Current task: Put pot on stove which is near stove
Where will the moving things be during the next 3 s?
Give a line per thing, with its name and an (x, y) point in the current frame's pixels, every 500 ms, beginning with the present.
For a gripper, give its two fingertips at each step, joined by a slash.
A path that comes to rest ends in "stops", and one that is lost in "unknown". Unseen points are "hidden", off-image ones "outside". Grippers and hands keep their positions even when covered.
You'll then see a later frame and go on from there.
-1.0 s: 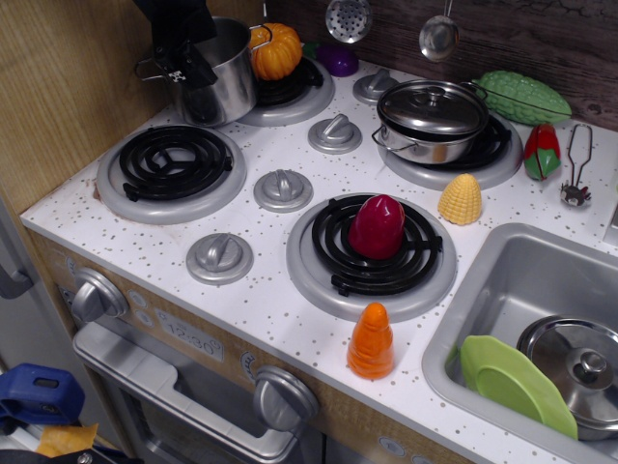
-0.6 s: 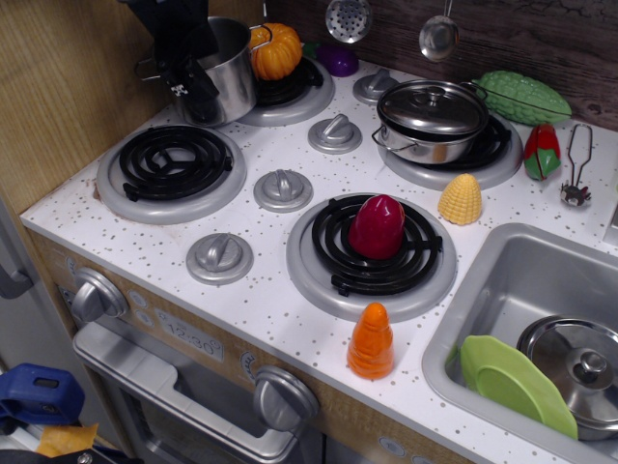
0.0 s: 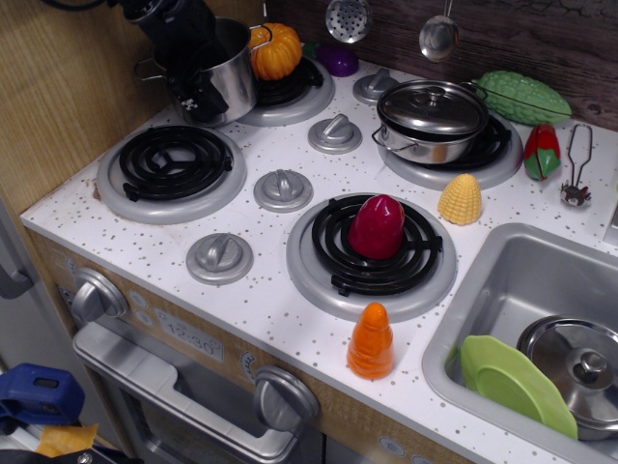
tall steel pot: (207, 72) (211, 71) (208, 62) (188, 56) (178, 78) (185, 102) (185, 127)
black robot gripper: (211, 114)/(216, 70) (212, 105)/(216, 79) (210, 96)/(212, 79) (194, 90)/(197, 73) (190, 110)/(193, 92) (200, 130)/(202, 112) (197, 153)/(200, 132)

